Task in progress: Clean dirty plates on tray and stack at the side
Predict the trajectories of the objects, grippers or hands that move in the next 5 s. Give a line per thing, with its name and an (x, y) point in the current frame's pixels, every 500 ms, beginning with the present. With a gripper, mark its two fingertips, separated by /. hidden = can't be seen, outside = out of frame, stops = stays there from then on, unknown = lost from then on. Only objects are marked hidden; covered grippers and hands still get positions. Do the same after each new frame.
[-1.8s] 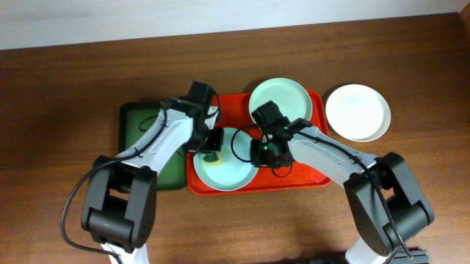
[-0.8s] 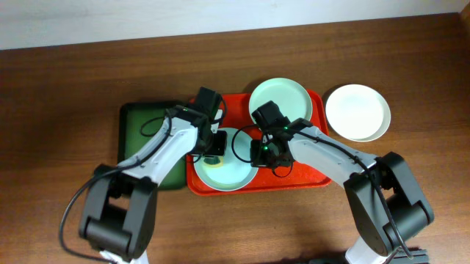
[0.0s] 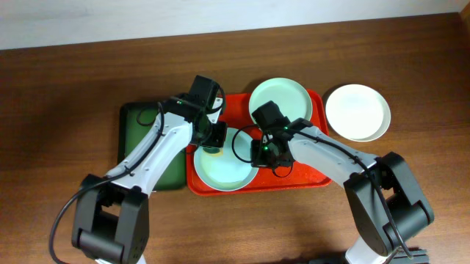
yellow-green sponge: (212, 149) (215, 159) (218, 170) (178, 151) (157, 155) stops
robot's left gripper: (216, 140)/(216, 140) (223, 155)/(223, 155) (220, 166)/(220, 166) (187, 135)/(187, 135) (152, 147)/(152, 147) (134, 138)/(164, 137) (66, 125)/(104, 107) stops

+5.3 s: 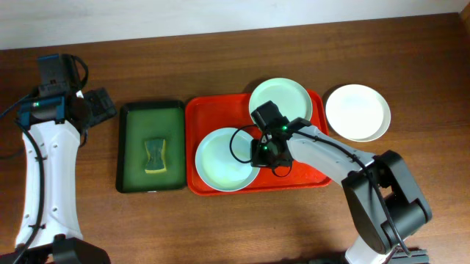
light blue plate: (228, 159) (213, 124) (177, 114) (159, 105) (154, 104) (166, 109) (196, 108) (308, 98) (371, 114) (365, 118) (358, 111)
robot's right gripper: (259, 162)/(259, 162) (252, 138)/(252, 138) (210, 115)/(211, 115) (198, 99)/(199, 99) (181, 93)/(181, 93) (191, 97)/(191, 97) (224, 103)/(224, 103) (386, 116)/(386, 116) (406, 128)/(406, 129) (390, 124)/(403, 134) (343, 110)/(357, 116)

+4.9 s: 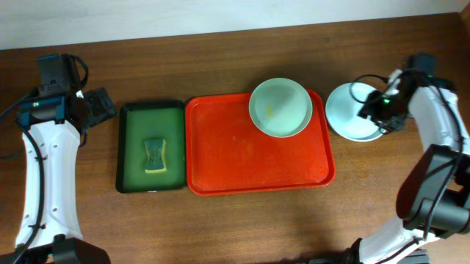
light green plate: (281, 107) (281, 107) (281, 107) (281, 107) (277, 109) (264, 127) (263, 128) (256, 134) (252, 138) stops
robot's right gripper: (356, 113)/(371, 121) (306, 106)/(325, 109) (304, 111)/(322, 113) (306, 107)/(318, 109) (306, 113)/(306, 113) (283, 133)/(296, 135) (291, 124)/(297, 124) (291, 133)/(291, 133) (275, 136)/(290, 137) (283, 126)/(318, 130) (283, 126)/(318, 130)

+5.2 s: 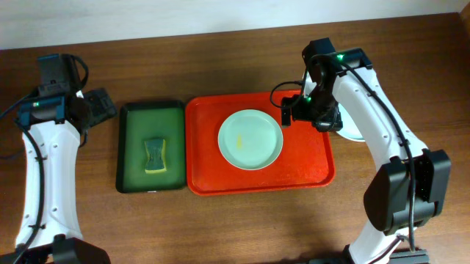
light green plate: (250, 139) (250, 139) (250, 139) (250, 139) (250, 139) (249, 140) (247, 140) (247, 140) (248, 143) (248, 146) (246, 149)
robot's left gripper: (66, 126)/(104, 108) (66, 126)/(104, 108) (66, 126)/(104, 108) (65, 125)/(103, 106) (86, 134)/(122, 116) (123, 139)/(149, 129) (137, 148)/(156, 143) (148, 159)/(161, 157) (157, 155)/(157, 155) (156, 145)/(156, 145) (161, 144)/(161, 144)
robot's right gripper: (283, 126)/(318, 130) (283, 126)/(317, 130) (283, 126)/(318, 130) (283, 126)/(317, 129) (286, 123)/(299, 125) (280, 134)/(291, 135) (278, 143)/(278, 143) (278, 143)/(278, 143) (278, 144)/(279, 144) (277, 152)/(277, 152) (277, 151)/(277, 151)

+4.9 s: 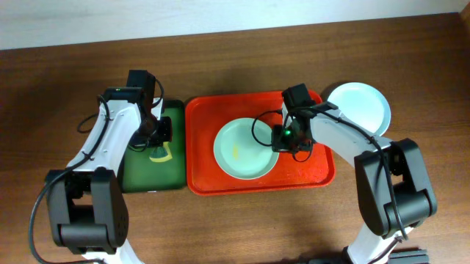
yellow-green sponge: (160, 150) (160, 150) (160, 150) (160, 150) (168, 149) (200, 143) (213, 146) (223, 152) (230, 154) (232, 154) (232, 145)
light green plate: (246, 148) (246, 150) (246, 150) (246, 150) (244, 149) (244, 149) (236, 150) (233, 151) stops
robot's left gripper: (161, 144)/(161, 144) (161, 144)/(161, 144) (161, 144)/(161, 144) (162, 144)/(162, 144) (165, 145)/(165, 145) (202, 137)/(202, 137) (216, 134)/(216, 134) (221, 147)/(221, 147) (221, 135)/(221, 135) (229, 147)/(229, 147) (232, 135)/(232, 135)
robot's right gripper: (277, 149)/(277, 149) (276, 153)/(277, 153) (268, 152)/(284, 153) (272, 151)/(279, 151) (275, 150)/(275, 150) (275, 152)/(275, 152) (263, 153)/(263, 153) stops

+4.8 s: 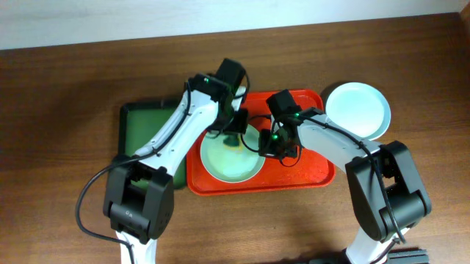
yellow-green sponge: (233, 139) (230, 153) (214, 153) (209, 148) (187, 151) (155, 158) (149, 159) stops
robot's left gripper: (237, 132)/(237, 132) (237, 149)/(237, 149) (218, 146)/(218, 146) (222, 140)/(222, 140) (154, 138)/(154, 138) (142, 158)/(157, 156) (51, 125)/(89, 103) stops

